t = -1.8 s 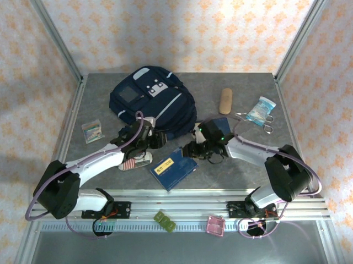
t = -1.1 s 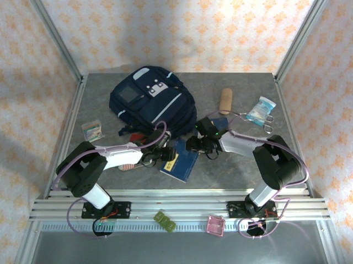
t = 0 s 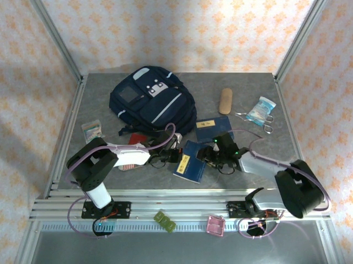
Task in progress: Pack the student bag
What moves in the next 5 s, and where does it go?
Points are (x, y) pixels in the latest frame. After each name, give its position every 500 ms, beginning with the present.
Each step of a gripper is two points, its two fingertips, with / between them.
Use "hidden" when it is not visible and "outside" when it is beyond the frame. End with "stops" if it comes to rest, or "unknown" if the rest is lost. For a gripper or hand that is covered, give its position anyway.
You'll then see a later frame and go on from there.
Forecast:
blue book with yellow label: (192, 162) (192, 152) (189, 141) (184, 131) (181, 121) (179, 112) (184, 102) (212, 94) (218, 100) (217, 103) (218, 109)
left gripper: (184, 155)/(183, 157) (186, 150)/(185, 152) (183, 137)/(182, 139) (178, 123)/(178, 125) (174, 112)/(173, 114) (169, 104)/(169, 106) (167, 97)/(168, 100) (177, 98)/(178, 104) (185, 113)/(184, 119) (184, 110)/(182, 114) (178, 98)/(176, 100)
right gripper: (197, 153)/(199, 157) (194, 146)/(195, 150) (189, 136)/(191, 140) (184, 127)/(186, 129) (182, 121)/(184, 123) (182, 118)/(183, 120) (188, 113)/(189, 115) (212, 105)/(213, 108) (217, 110)/(218, 112) (216, 112)/(217, 115) (216, 117)/(216, 119)

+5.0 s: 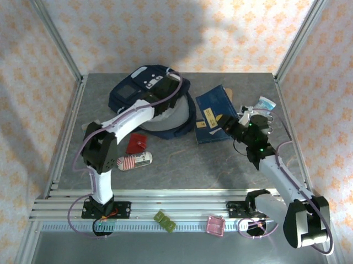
navy blue backpack: (153, 102) (157, 101) (158, 102) (154, 103) (151, 104) (148, 104) stops
blue book with yellow label: (218, 109) (186, 113) hidden hidden hidden hidden hidden hidden hidden hidden hidden
blue book with yellow label: (214, 130) (214, 131) (214, 131) (214, 131) (214, 131) (213, 132) (211, 137) (207, 144) (206, 146) (204, 148) (204, 148)
left gripper: (178, 98)/(176, 100) (176, 85)/(175, 87) (173, 82)/(172, 85) (171, 89)/(170, 91) (169, 95)/(168, 97) (185, 123)/(183, 128) (195, 145)/(192, 152) (197, 152)/(195, 158) (201, 147)/(199, 154) (201, 145)/(200, 151) (197, 144)/(196, 150)
right gripper: (216, 117)/(216, 119) (186, 117)/(187, 120) (164, 103)/(164, 106) (175, 105)/(180, 110) (186, 106)/(195, 115) (205, 120)/(209, 127) (212, 126)/(214, 132) (207, 126)/(210, 132) (208, 136)/(210, 140) (213, 142)/(215, 147) (213, 143)/(215, 147)

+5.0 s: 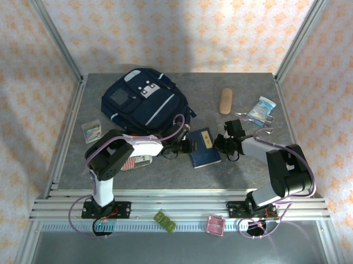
blue book with yellow label: (204, 148) (204, 150) (205, 148) (206, 143) (199, 129) (188, 99) (192, 99) (205, 104) (218, 107) (217, 110) (209, 118)
left gripper: (197, 144)/(196, 150) (201, 143)/(200, 148) (202, 140)/(200, 146) (209, 140)/(207, 143) (200, 127)/(199, 129) (187, 98)/(187, 101) (186, 98)/(187, 102) (183, 105)/(183, 112) (181, 113)/(180, 120) (179, 115)/(177, 119) (175, 105)/(173, 107)
right gripper: (213, 143)/(215, 147) (214, 147)/(216, 152) (214, 147)/(216, 152) (213, 145)/(215, 150) (211, 135)/(215, 142) (203, 121)/(209, 132) (199, 110)/(202, 116) (210, 109)/(210, 111) (221, 113)/(222, 115) (220, 115)/(220, 118) (212, 120)/(213, 123)

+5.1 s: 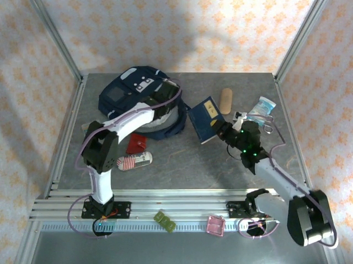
navy blue backpack: (143, 102) (149, 104) (153, 105) (156, 107) (156, 107) (158, 107) (162, 103) (163, 102) (165, 102) stops
blue book with yellow label: (207, 120) (179, 111) (156, 104) hidden hidden hidden hidden hidden hidden hidden hidden
red wallet: (137, 143) (137, 143) (137, 143) (137, 143) (137, 143) (139, 144) (145, 145) stops
left gripper: (174, 102)/(173, 104) (172, 92)/(171, 94) (171, 84)/(170, 87) (172, 87)/(172, 89) (175, 92)/(174, 94) (180, 94)/(179, 97) (189, 95)/(188, 100) (173, 106)/(171, 110) (156, 117)/(155, 120) (147, 122)/(146, 124) (149, 118)/(148, 120)
right gripper: (211, 122)/(212, 124) (185, 111)/(186, 114) (164, 102)/(165, 106) (165, 101)/(167, 110) (172, 103)/(175, 112) (183, 117)/(188, 124) (184, 129)/(188, 136) (180, 132)/(183, 139) (175, 135)/(177, 141) (174, 133)/(176, 139) (174, 127)/(177, 134)

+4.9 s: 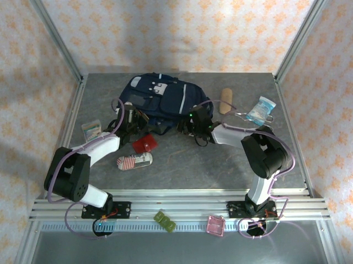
left gripper: (149, 118)/(147, 120) (151, 118)/(149, 120) (153, 117)/(151, 119) (153, 116)/(152, 118) (153, 116)/(152, 118) (151, 117)/(149, 119) (148, 115)/(146, 119) (152, 116)/(149, 120) (164, 128)/(162, 130) (165, 130)/(163, 133) (164, 127)/(163, 129)
right gripper: (177, 125)/(180, 132) (161, 132)/(163, 140) (154, 122)/(158, 130) (158, 124)/(160, 129) (164, 126)/(165, 129) (177, 128)/(178, 131) (183, 132)/(184, 135) (173, 136)/(173, 139) (172, 136)/(173, 139) (180, 134)/(180, 137) (195, 134)/(196, 136)

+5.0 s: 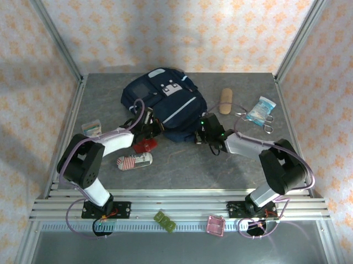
navy blue backpack: (165, 104) (172, 106) (172, 106) (173, 106) (176, 106) (180, 106) (181, 104) (180, 103) (180, 102) (178, 102) (177, 101)
left gripper: (164, 127)/(163, 129) (148, 105)/(147, 108) (161, 126)/(159, 132) (165, 132)/(163, 134) (164, 130)/(163, 132) (154, 116)/(153, 119) (149, 112)/(148, 114) (152, 119)/(151, 121) (154, 124)/(152, 126) (149, 121)/(148, 124) (144, 119)/(143, 121)
right gripper: (195, 134)/(196, 136) (173, 140)/(173, 143) (172, 140)/(172, 143) (175, 139)/(175, 142) (191, 136)/(191, 138) (183, 136)/(183, 139) (171, 136)/(171, 139) (168, 134)/(169, 137) (169, 131)/(170, 134) (182, 122)/(183, 125) (195, 114)/(196, 117)

